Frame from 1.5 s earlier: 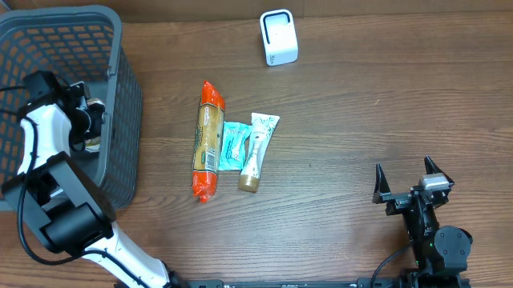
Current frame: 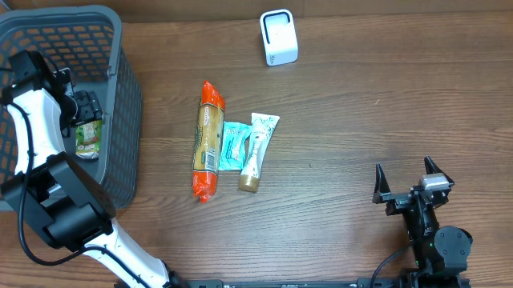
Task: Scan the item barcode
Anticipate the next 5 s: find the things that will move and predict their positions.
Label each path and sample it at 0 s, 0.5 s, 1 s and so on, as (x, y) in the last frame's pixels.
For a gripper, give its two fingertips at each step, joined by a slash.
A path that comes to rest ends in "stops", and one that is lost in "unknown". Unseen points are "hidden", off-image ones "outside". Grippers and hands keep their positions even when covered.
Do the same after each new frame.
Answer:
green snack packet: (88, 133) (75, 101) (63, 68) (50, 36) (207, 67) (291, 131) (292, 156) stops
robot's left gripper: (67, 125)/(96, 114) (90, 142)/(97, 139) (82, 125)/(83, 124) (56, 43)/(57, 42) (228, 78)/(229, 78) (289, 141)/(292, 141) (275, 145)/(299, 147) (148, 83)/(186, 77) (62, 124)/(114, 103) stops

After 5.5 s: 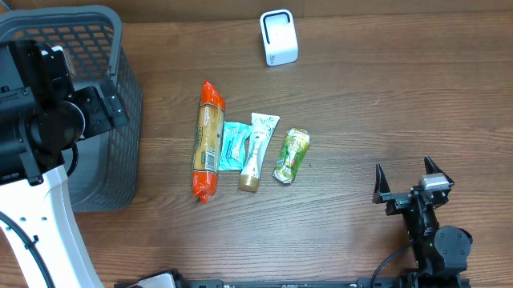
robot's right gripper: (379, 165)/(424, 158) (379, 165)/(424, 158) (378, 165)/(424, 158) (378, 165)/(424, 158) (369, 169)/(413, 158) (354, 177)/(390, 158) (351, 149)/(383, 150) (325, 146)/(351, 151) (294, 161)/(322, 165) (290, 161)/(310, 165) (290, 164)/(300, 165)

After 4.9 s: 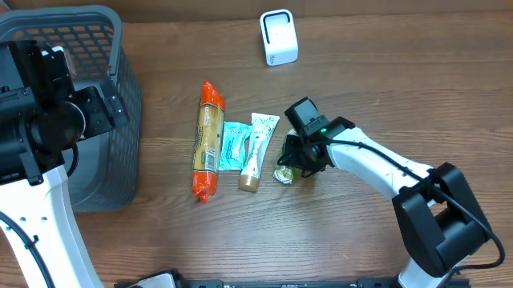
green snack packet: (289, 157) (284, 159) (296, 169) (292, 175) (299, 169) (316, 153) (320, 149) (322, 150) (320, 157) (316, 168) (312, 178)
robot's right gripper: (289, 163)/(301, 165) (291, 168)/(291, 168) (307, 179)/(307, 179) (299, 167)/(307, 165) (280, 209)/(294, 204) (321, 157)/(336, 156) (308, 135)/(340, 152) (308, 144)/(327, 160) (312, 160)/(322, 164) (348, 163)/(353, 163) (306, 188)/(326, 178)

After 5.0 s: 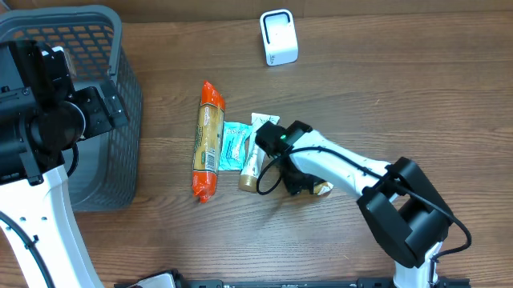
green snack packet: (312, 178) (321, 168) (321, 168) (321, 167) (320, 167) (324, 158) (313, 166) (315, 171) stops
robot's right gripper: (306, 188)/(326, 178) (329, 146)/(361, 151) (328, 163)/(358, 170) (312, 175)/(339, 180) (312, 190)/(331, 193) (335, 176)/(337, 176) (310, 199)/(325, 190) (309, 171)/(338, 166) (311, 190)/(336, 190) (315, 189)/(324, 189) (346, 180)/(347, 179)

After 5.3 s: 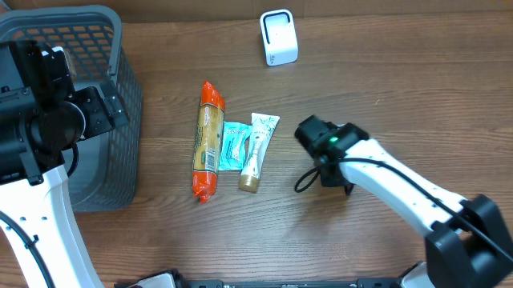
green snack packet: hidden (333, 170) (333, 171) (327, 170) (317, 172) (300, 165) (293, 122) (306, 94) (309, 107) (312, 119) (320, 126)
robot's right gripper: (356, 175)/(356, 175) (329, 194)/(349, 187) (313, 173)/(350, 171) (318, 188)/(349, 188) (328, 191)/(337, 191) (299, 183)/(300, 183) (276, 146)/(278, 146) (304, 112)/(304, 112) (303, 108)/(303, 109) (308, 143)/(308, 143) (319, 149)/(321, 149)

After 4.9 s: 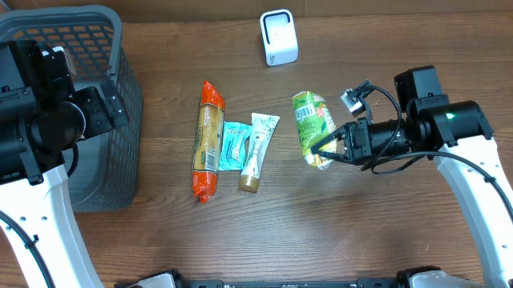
green snack packet: (314, 130) (306, 62) (302, 32) (297, 25) (292, 22) (290, 38) (388, 46) (424, 135) (430, 150) stops
robot's right gripper: (314, 154)/(315, 154) (312, 84)/(314, 83) (317, 39)/(318, 38) (314, 32)/(315, 31) (308, 36)/(309, 35) (309, 55)/(310, 54) (386, 78)/(388, 78) (420, 147)/(425, 153) (406, 136)/(439, 163) (329, 120)/(367, 129) (271, 146)/(303, 145)

